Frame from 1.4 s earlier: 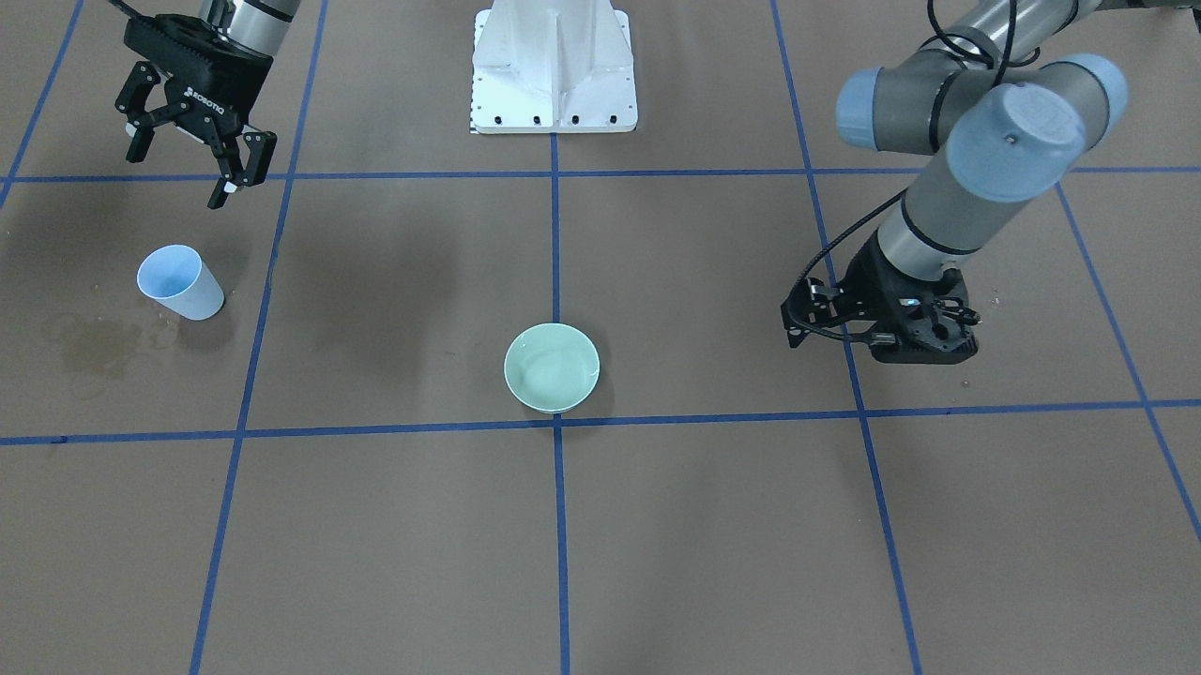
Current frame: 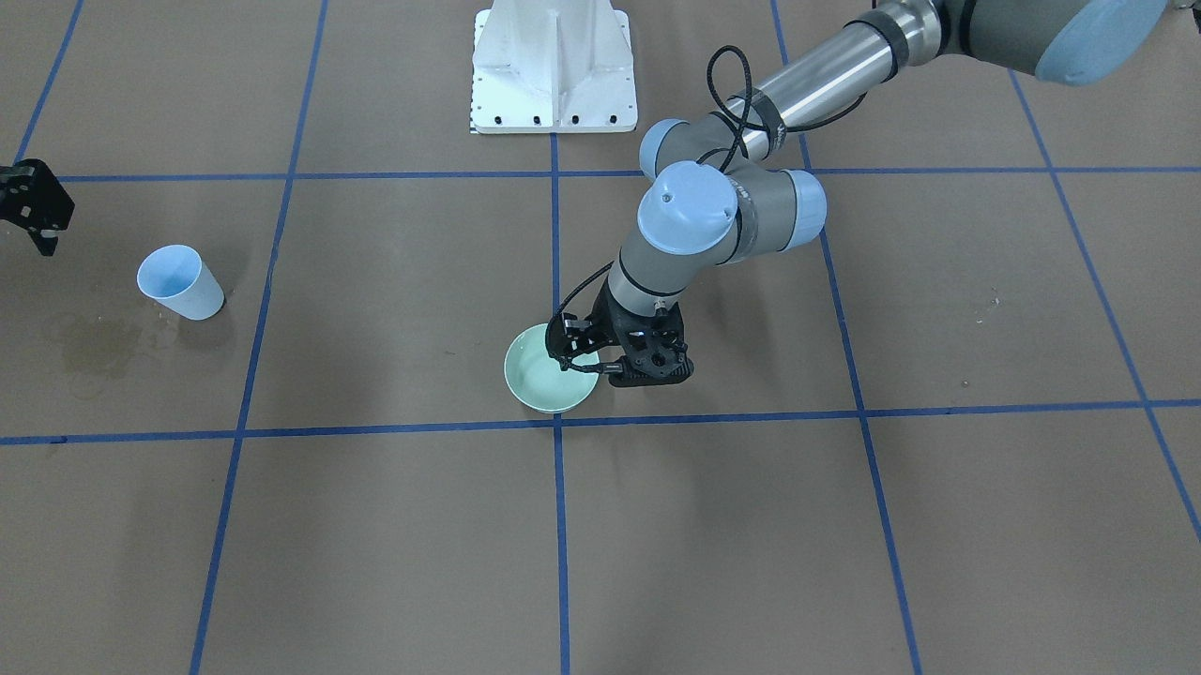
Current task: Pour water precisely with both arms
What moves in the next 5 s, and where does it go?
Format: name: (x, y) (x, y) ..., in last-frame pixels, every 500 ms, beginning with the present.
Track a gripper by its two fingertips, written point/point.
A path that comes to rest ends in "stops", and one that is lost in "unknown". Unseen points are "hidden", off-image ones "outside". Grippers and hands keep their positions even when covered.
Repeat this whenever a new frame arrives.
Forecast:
pale green bowl: (552, 367) (552, 367) (584, 375) (619, 384) (691, 373) (807, 341) (922, 309) (962, 294) stops
robot's left gripper: (629, 359)/(566, 362) (615, 356)/(569, 358) (583, 359)/(582, 359) (600, 370)/(599, 370) (782, 378)/(780, 378) (919, 340)/(918, 340) (978, 312)/(977, 311) (999, 294)/(998, 294) (1029, 288)/(987, 279) (1045, 287)/(984, 276) (1113, 262)/(1039, 249)
robot's right gripper: (57, 242)/outside (22, 246)/outside outside outside outside outside stops

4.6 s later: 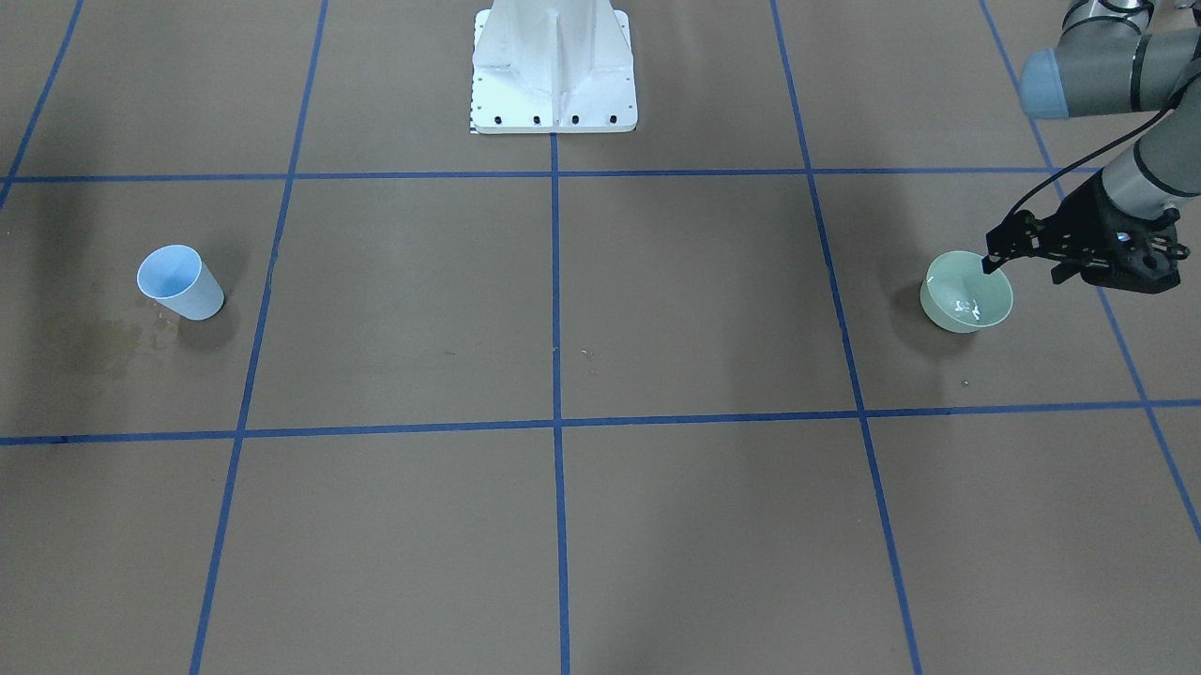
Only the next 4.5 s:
robot's left gripper: (1049, 279)/(986, 269) (1161, 259)/(1082, 245) outside outside stops

